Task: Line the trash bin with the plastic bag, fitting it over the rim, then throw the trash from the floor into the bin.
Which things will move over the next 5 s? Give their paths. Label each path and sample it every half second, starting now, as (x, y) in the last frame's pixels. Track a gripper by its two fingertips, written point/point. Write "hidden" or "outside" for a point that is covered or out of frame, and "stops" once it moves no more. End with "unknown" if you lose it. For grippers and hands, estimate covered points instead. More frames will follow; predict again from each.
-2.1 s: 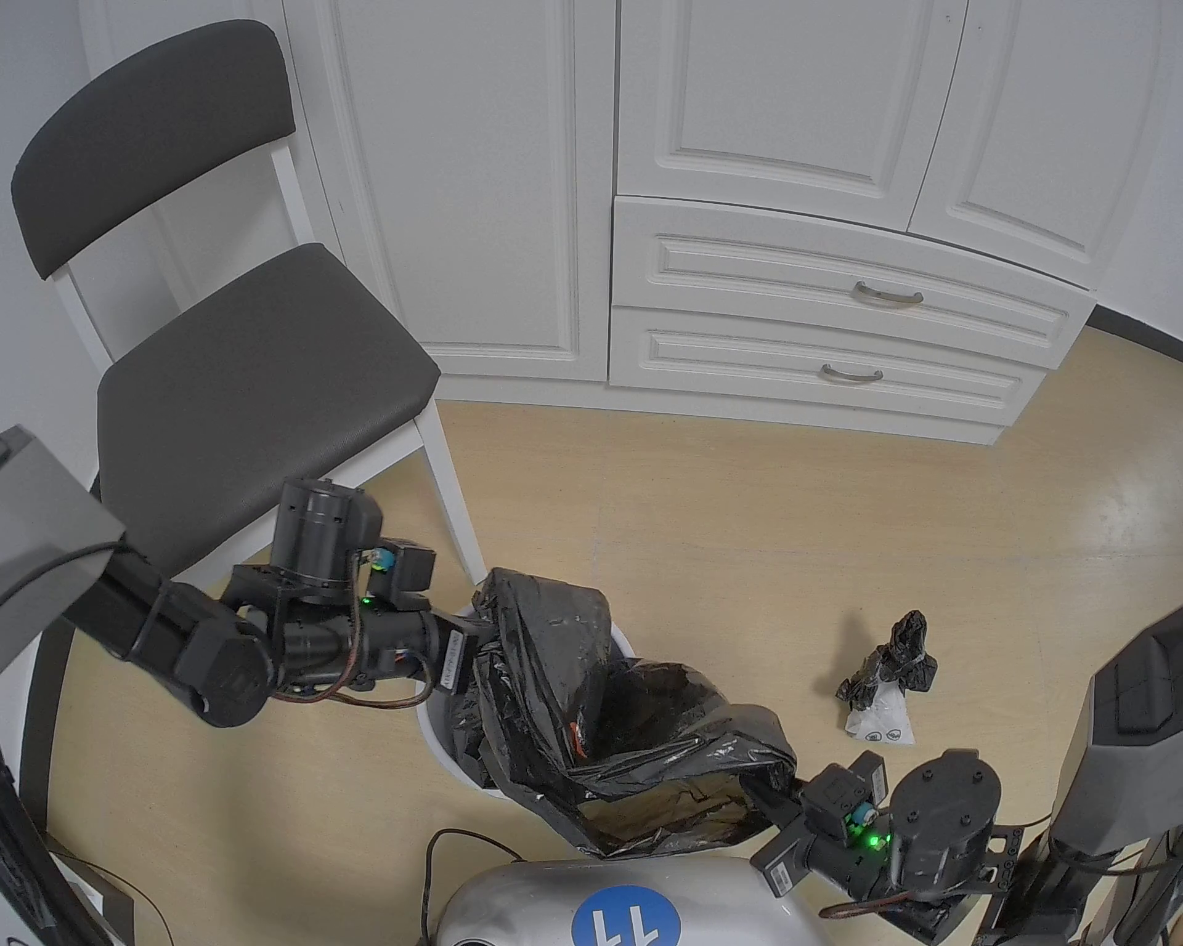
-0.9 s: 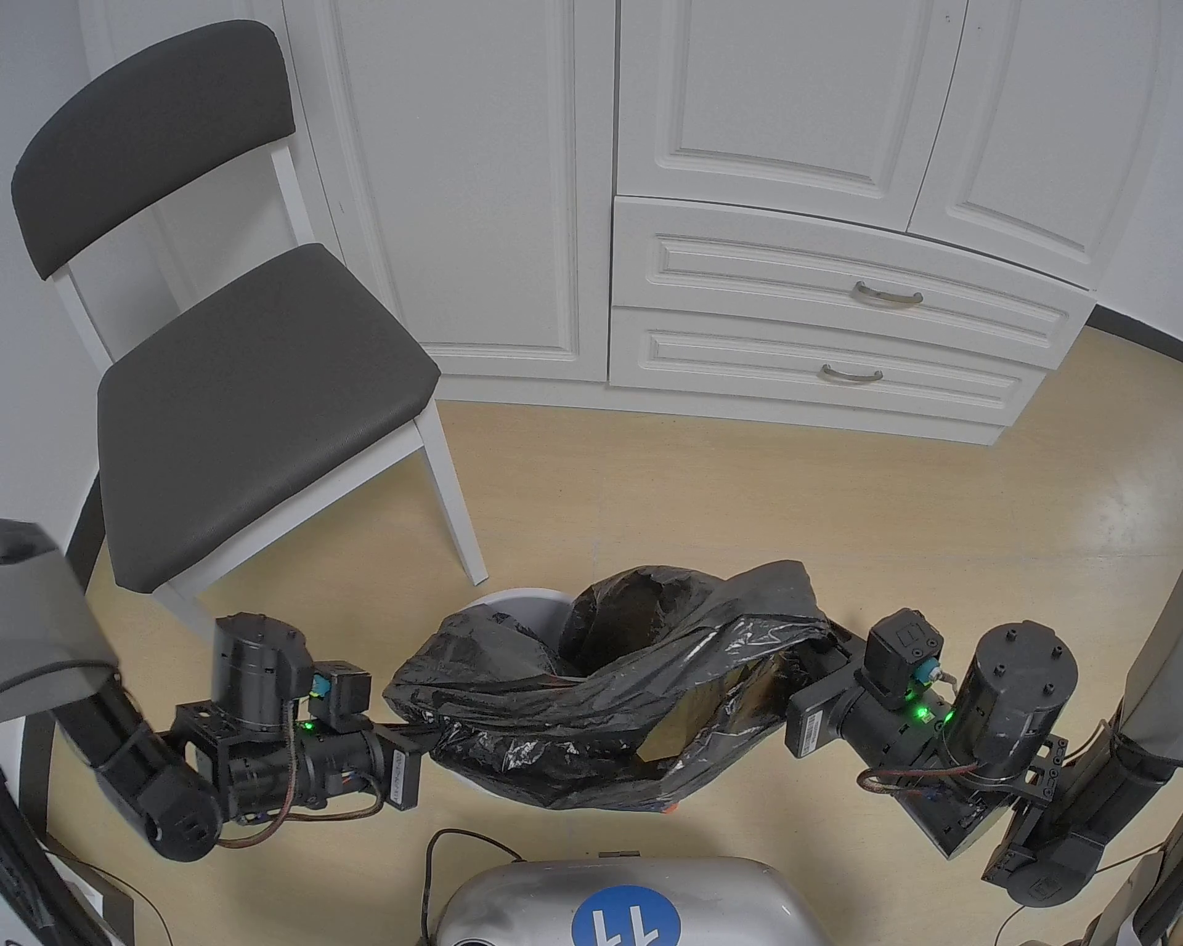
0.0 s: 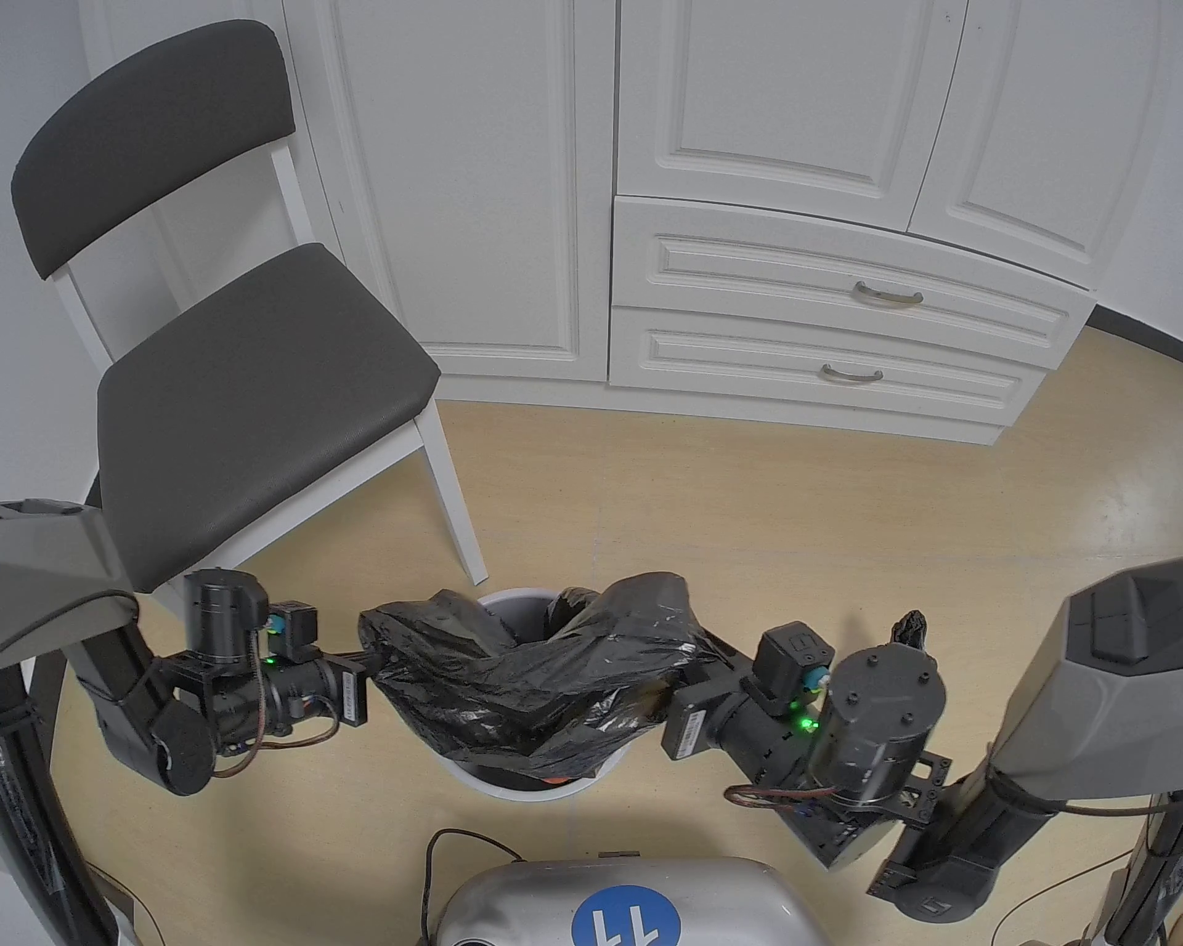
black plastic bag: (536, 678) (495, 698) (536, 700) (538, 728) (538, 749) (536, 744) (538, 743) (536, 743) (533, 743) (526, 739) (521, 723)
robot's left gripper: (373, 658)/(377, 659) (330, 672)/(335, 674) (372, 710)/(376, 711) (366, 766)/(370, 768) (380, 784)/(384, 786) (376, 768)/(380, 769) (371, 750)/(375, 751) (337, 738)/(407, 763) (311, 708)/(388, 739) (221, 549)/(306, 588) (186, 508)/(269, 537)
robot's right gripper: (675, 629)/(681, 628) (628, 628)/(633, 628) (690, 637)/(694, 637) (722, 735)/(727, 733) (694, 755)/(698, 753) (663, 765)/(733, 734) (718, 781)/(799, 716) (692, 757)/(779, 690) (599, 788)/(682, 697) (522, 820)/(588, 731) (500, 781)/(539, 733)

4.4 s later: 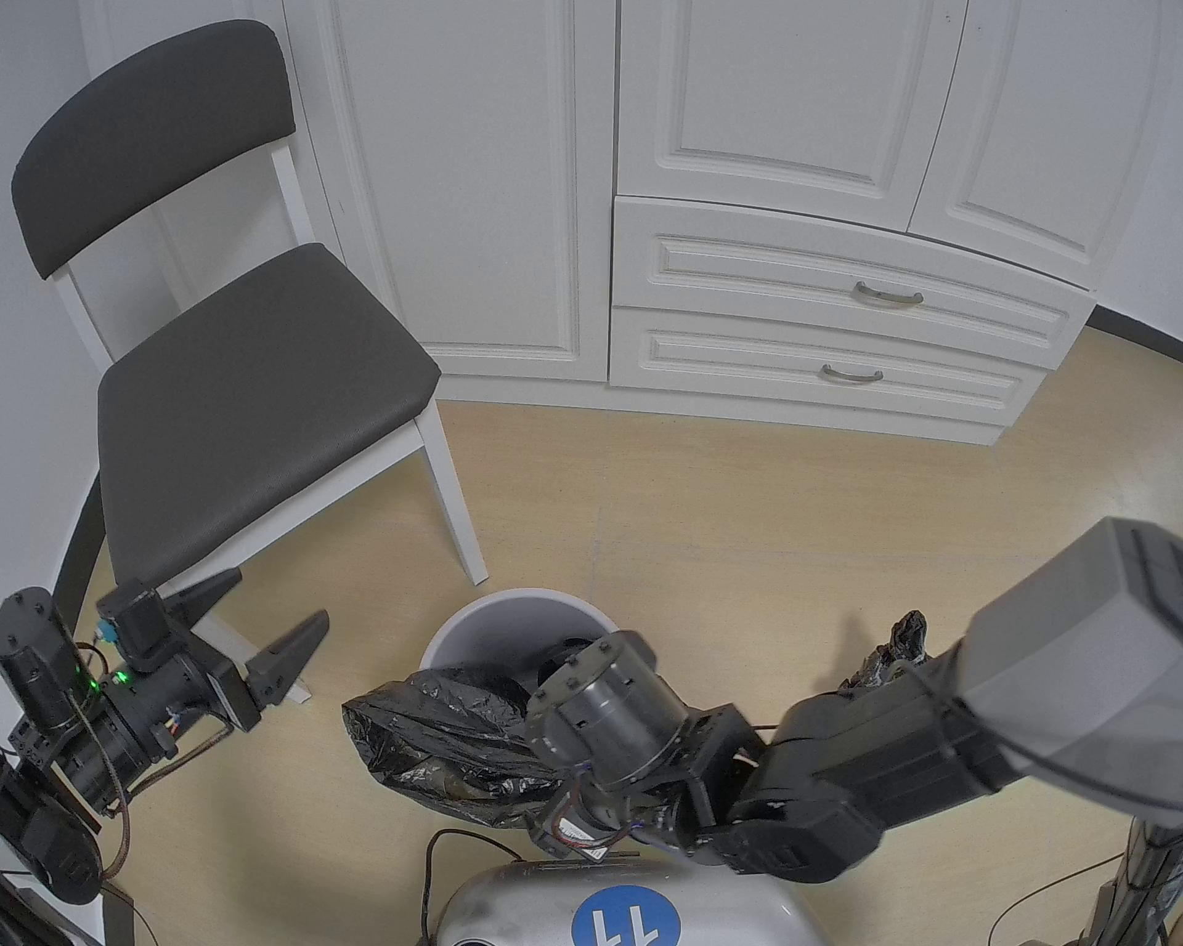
black plastic bag: (527, 743) (522, 726) (517, 709) (512, 693) (512, 690) (512, 688) (512, 685) (520, 684) (529, 682) (537, 689) (544, 698)
robot's left gripper: (237, 575)/(321, 616) (192, 511)/(276, 543) (178, 502)/(259, 524) (184, 509)/(265, 531) (192, 519)/(273, 543) (195, 529)/(276, 555) (197, 532)/(279, 559) (201, 535)/(283, 561) stops
robot's right gripper: (533, 812)/(603, 720) (497, 802)/(554, 730) (481, 667)/(485, 663) (493, 570)/(497, 568) (523, 534)/(557, 518) (507, 596)/(588, 544) (578, 675)/(655, 611) (634, 568)/(715, 536) (620, 596)/(703, 559) (564, 702)/(642, 639) (624, 797)/(687, 723)

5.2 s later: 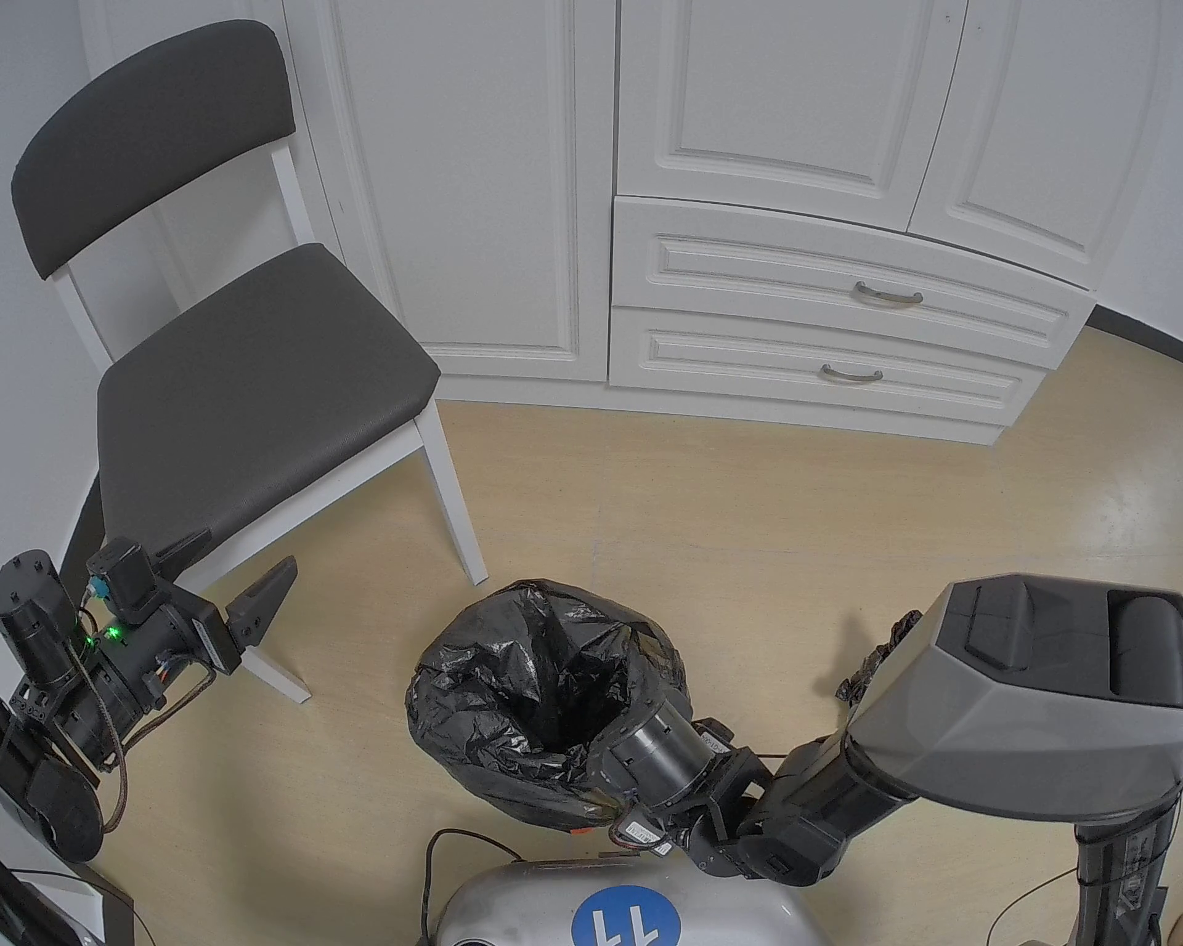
black plastic bag: (547, 702) (545, 700) (525, 697) (500, 706) (506, 722) (510, 722) (514, 721) (514, 721) (514, 721) (516, 726) (523, 734)
white round trash bin: (545, 700) (544, 700) (528, 699) (505, 707) (508, 722) (510, 722) (513, 722) (514, 722) (514, 722) (516, 726) (521, 732)
robot's left gripper: (207, 534)/(289, 561) (211, 541)/(292, 568) (218, 549)/(299, 576) (235, 566)/(315, 593) (244, 573)/(325, 603) (255, 586)/(336, 617) (263, 602)/(345, 637) (275, 623)/(356, 661) (279, 630)/(359, 668) (284, 641)/(364, 678) (295, 660)/(373, 696)
robot's right gripper: (624, 809)/(687, 732) (620, 824)/(678, 749) (585, 772)/(647, 705) (524, 825)/(583, 754) (565, 842)/(640, 767) (562, 769)/(663, 700) (639, 683)/(732, 654) (610, 712)/(696, 688) (629, 705)/(713, 685) (638, 703)/(718, 686) (649, 748)/(727, 732)

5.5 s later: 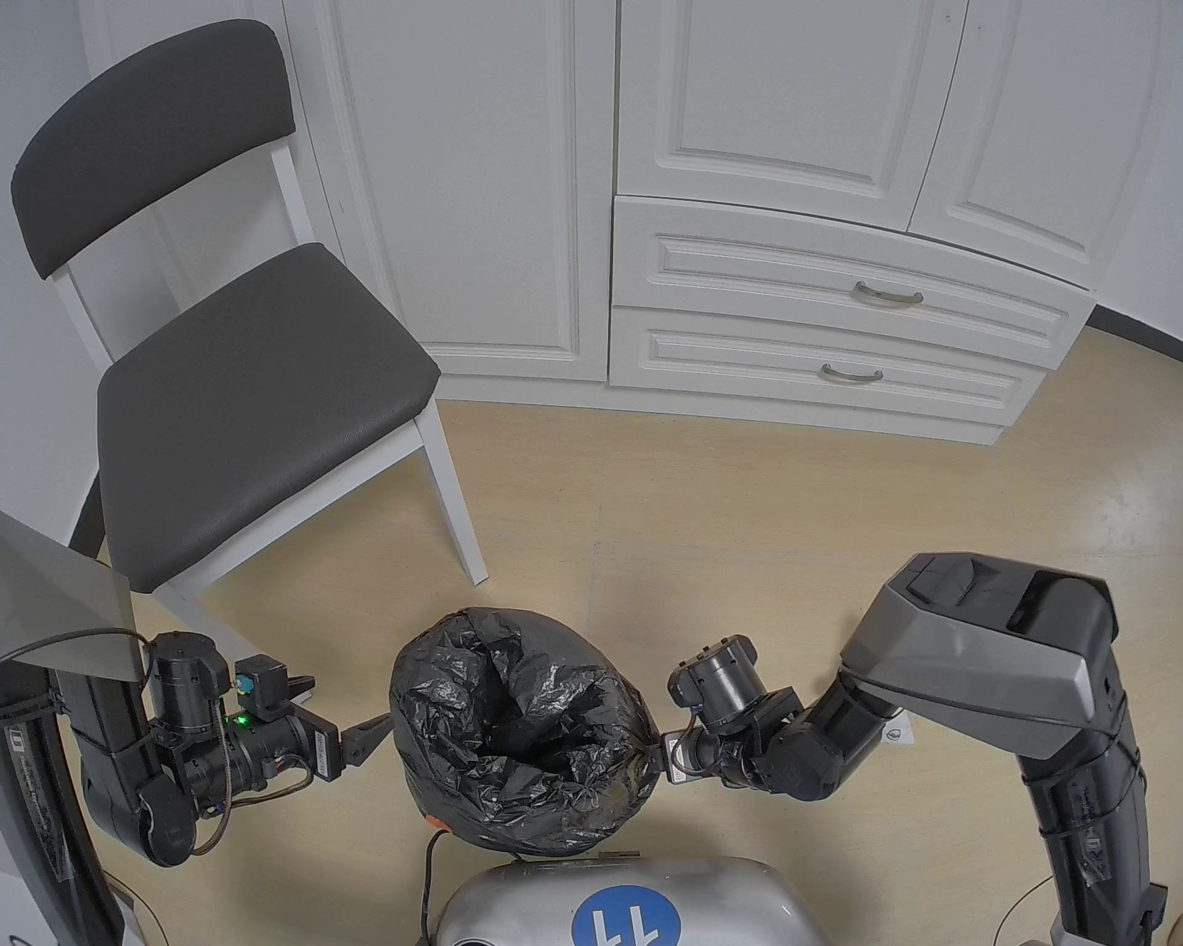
robot's left gripper: (314, 683)/(390, 718) (350, 676)/(431, 710) (366, 687)/(449, 719) (353, 677)/(438, 706) (334, 714)/(418, 746) (315, 738)/(400, 769) (325, 757)/(410, 794) (327, 757)/(413, 792) (333, 762)/(419, 799) (378, 731)/(465, 765) (360, 731)/(443, 760)
robot's right gripper: (652, 750)/(734, 731) (686, 756)/(770, 706) (676, 767)/(756, 718) (680, 778)/(755, 736) (692, 769)/(768, 727) (661, 742)/(745, 700) (559, 741)/(652, 712) (556, 788)/(643, 752) (546, 849)/(627, 796) (490, 842)/(574, 792) (472, 856)/(558, 803)

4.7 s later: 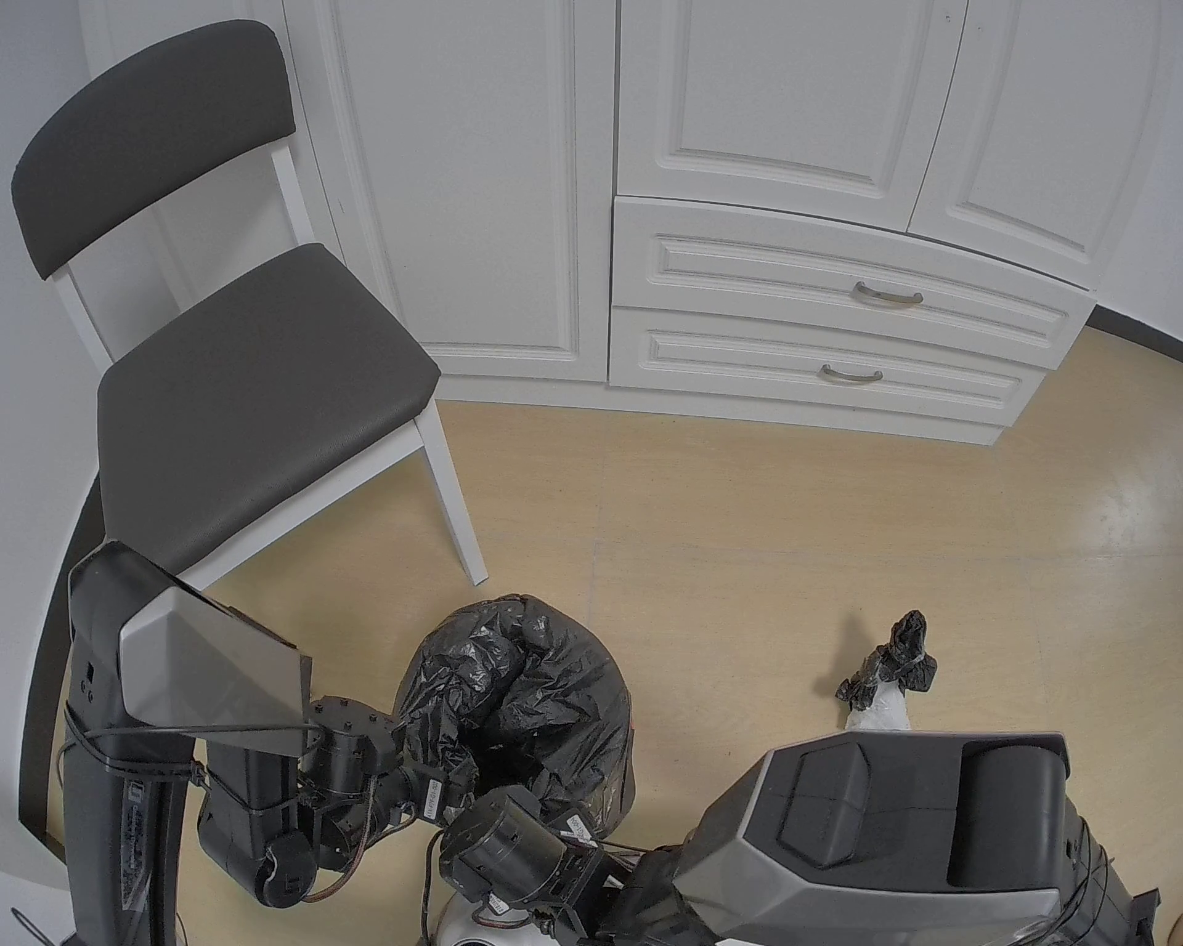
black plastic bag: (516, 722) (511, 726) (507, 728) (514, 728) (532, 728) (543, 728) (546, 728) (558, 724) (554, 716) stops
white round trash bin: (516, 722) (512, 726) (509, 728) (514, 728) (532, 728) (543, 728) (546, 728) (558, 724) (554, 716) stops
robot's left gripper: (379, 731)/(465, 763) (347, 731)/(430, 757) (344, 734)/(428, 757) (360, 736)/(445, 760) (358, 740)/(443, 764) (355, 744)/(439, 767) (389, 746)/(474, 763) (397, 748)/(483, 766) (349, 734)/(431, 750) (346, 720)/(428, 734) (361, 713)/(446, 727)
robot's right gripper: (463, 855)/(547, 805) (498, 835)/(589, 780) (518, 711)/(610, 670) (577, 719)/(652, 668) (650, 705)/(721, 646) (640, 690)/(719, 636) (587, 756)/(663, 696) (610, 744)/(681, 689) (631, 714)/(704, 663) (643, 699)/(717, 651) (606, 689)/(687, 639)

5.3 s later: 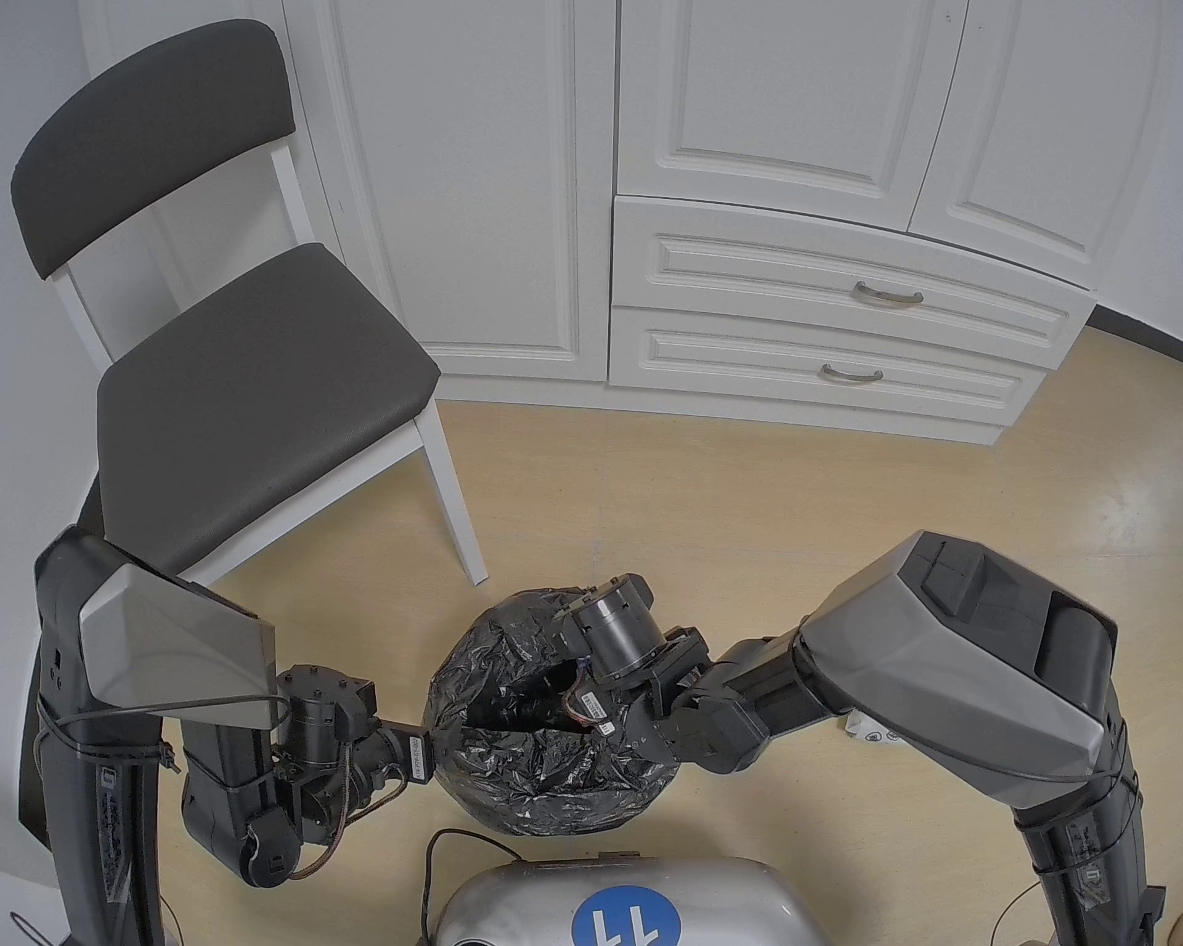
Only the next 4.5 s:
robot's left gripper: (366, 707)/(453, 722) (352, 725)/(436, 744) (347, 728)/(430, 745) (354, 716)/(439, 733) stops
robot's right gripper: (590, 686)/(672, 637) (605, 660)/(685, 620) (611, 650)/(691, 613) (557, 667)/(644, 614) (569, 681)/(574, 678) (591, 743)/(595, 740) (576, 757)/(579, 753) (572, 733)/(576, 731) (543, 664)/(546, 662) (563, 647)/(567, 646)

